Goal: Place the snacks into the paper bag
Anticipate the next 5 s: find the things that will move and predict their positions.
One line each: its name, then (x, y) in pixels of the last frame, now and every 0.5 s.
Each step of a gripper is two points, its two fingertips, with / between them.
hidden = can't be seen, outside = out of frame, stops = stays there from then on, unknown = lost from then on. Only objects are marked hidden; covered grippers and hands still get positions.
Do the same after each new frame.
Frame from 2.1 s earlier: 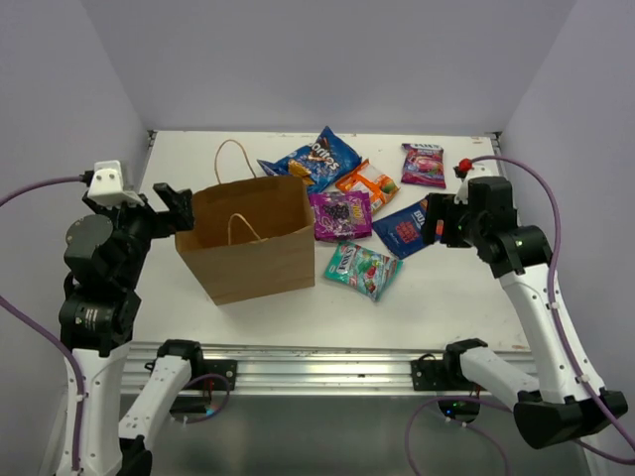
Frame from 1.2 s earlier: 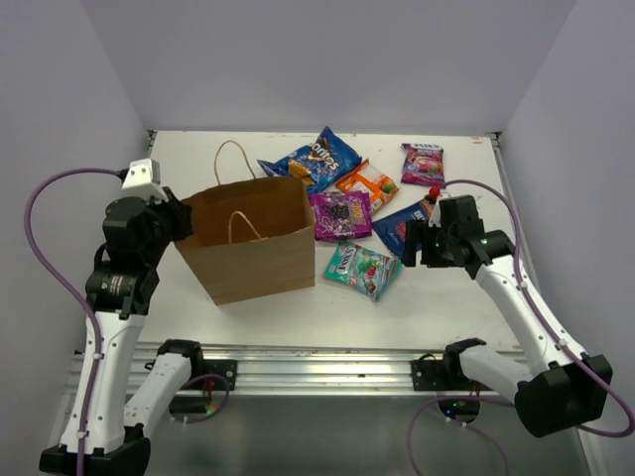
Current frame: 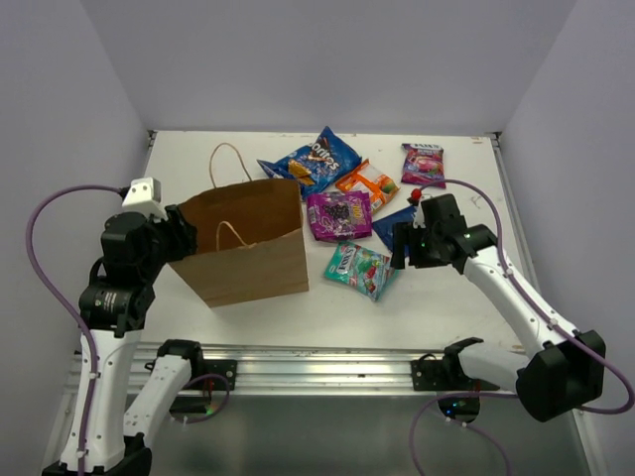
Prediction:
teal Fox's candy bag: (362, 270) (362, 268) (361, 249) (363, 168) (292, 179) hidden hidden hidden hidden hidden (241, 281)
magenta snack bag: (339, 215) (339, 215) (339, 215) (338, 212) (338, 212) (338, 212) (338, 212) (338, 213) (331, 182) (297, 153) (260, 233)
robot's right gripper: (392, 264)/(417, 262) (370, 279)/(395, 274) (371, 266)/(372, 266) (385, 152)/(386, 152) (279, 215)/(280, 214) (259, 216)/(288, 197) (343, 180)/(376, 173) (335, 211)/(354, 205) (352, 196)/(352, 196) (300, 138)/(300, 138) (254, 207)/(254, 207)

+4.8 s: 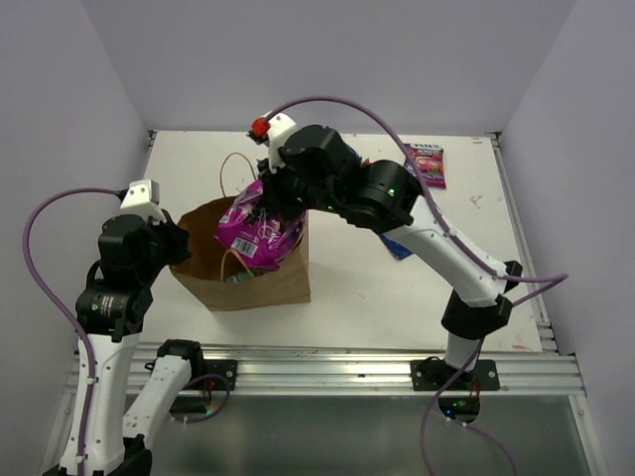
magenta snack bag: (259, 226) (261, 249) (259, 266) stops
dark blue Burts crisp bag: (413, 227) (413, 227) (413, 227) (412, 227) (406, 223) (402, 217) (400, 224) (400, 225) (400, 225) (398, 224) (383, 202)
robot's right gripper: (263, 200)/(263, 200) (238, 215)/(261, 198) (378, 172)/(416, 169) (392, 225)/(422, 228) (403, 226)/(409, 227) (403, 225)/(404, 225) (410, 171)/(411, 171) (386, 164)/(416, 164) (415, 203)/(446, 207) (417, 222)/(422, 223) (401, 183)/(402, 183)

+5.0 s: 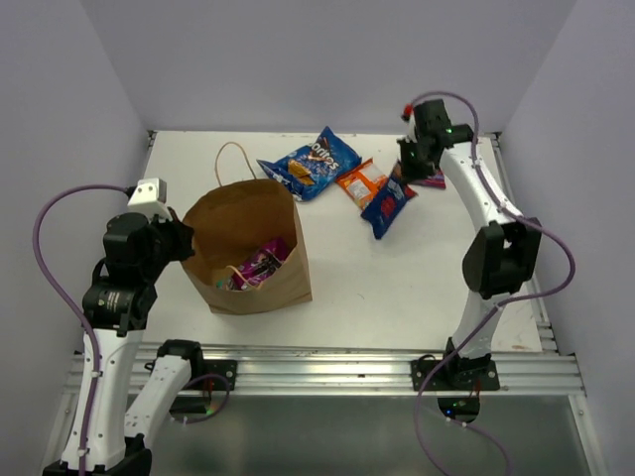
dark blue Burts crisp bag: (388, 202) (299, 191) (254, 240) (246, 270) (246, 270) (246, 269) (246, 269) (246, 269) (246, 269) hidden (246, 271)
blue Doritos bag: (313, 165) (313, 165) (313, 165) (313, 165) (312, 165) (309, 165) (312, 166) (282, 183) (226, 231) (229, 244) (246, 264)
robot's right gripper: (401, 182)/(402, 182) (334, 125)/(335, 125) (236, 211)/(253, 201) (321, 129)/(357, 122) (324, 165)/(351, 162) (326, 166)/(333, 165) (334, 160)/(335, 160) (323, 99)/(324, 98) (243, 202)/(244, 201) (245, 226)/(251, 219) (280, 168)/(321, 144)

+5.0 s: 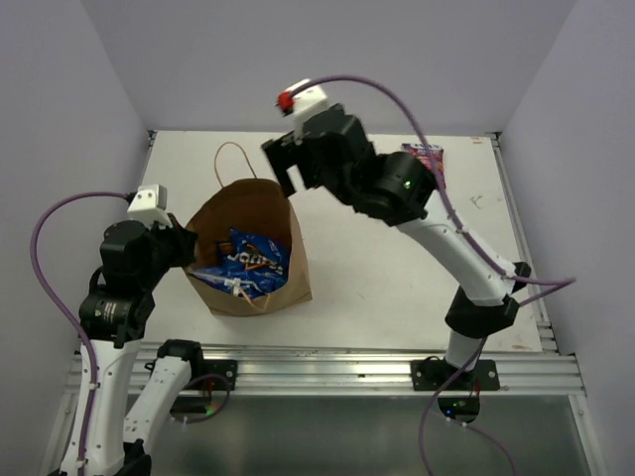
orange candy bag: hidden (369, 189) (367, 188) (357, 183) (300, 127) (236, 221) (247, 258) stops
purple and red Fox's berries bag: (424, 166) (424, 166) (424, 166) (424, 166) (424, 166) (424, 166) (424, 166) (424, 166) (424, 166) (422, 163) (373, 127)
robot's right gripper: (280, 168)/(321, 144) (353, 165)/(387, 155) (366, 194)/(392, 192) (372, 195)/(373, 195) (312, 129)/(313, 129) (245, 229)/(246, 228) (242, 227)/(274, 200) (387, 143)/(421, 143) (401, 162)/(431, 163) (418, 175)/(421, 175) (399, 158)/(400, 158)

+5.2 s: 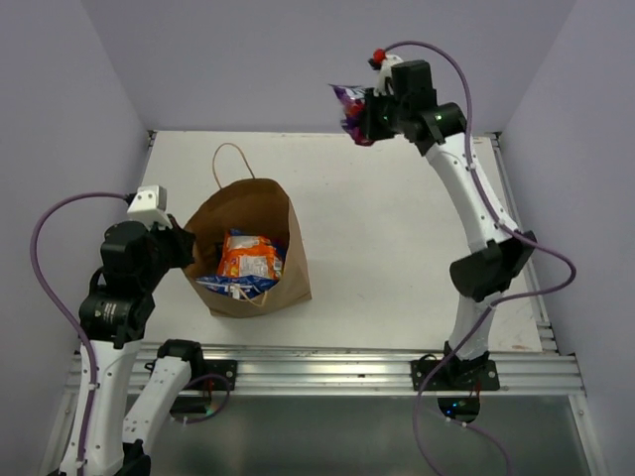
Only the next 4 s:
brown paper bag: (248, 249) (249, 249) (249, 249) (249, 249) (250, 249) (251, 250) (266, 244) (291, 244) (303, 243)
blue Doritos bag: (244, 270) (245, 269) (245, 270) (245, 271) (245, 271) (245, 272) (259, 265) (286, 260) (301, 265)
orange candy bag: (249, 258) (250, 257) (250, 259) (251, 260) (252, 260) (253, 260) (268, 253) (295, 250) (310, 251)
purple and red Fox's berries bag: (355, 113) (256, 170) (217, 230) (240, 253) (242, 253) (243, 254) (255, 248) (279, 245) (295, 248)
robot's left gripper: (193, 234)/(193, 234) (197, 232)/(197, 232) (198, 233)/(198, 233) (198, 233)/(198, 233) (199, 234)/(199, 234) (201, 236)/(201, 236) (208, 214)/(208, 214) (239, 229)/(239, 229) (222, 200)/(255, 207)
robot's right gripper: (359, 131)/(360, 131) (275, 193)/(276, 192) (239, 247)/(240, 246) (232, 239)/(262, 208) (261, 227)/(296, 199) (286, 234)/(286, 234) (317, 210)/(318, 209) (350, 219)/(350, 219) (337, 217)/(373, 202)

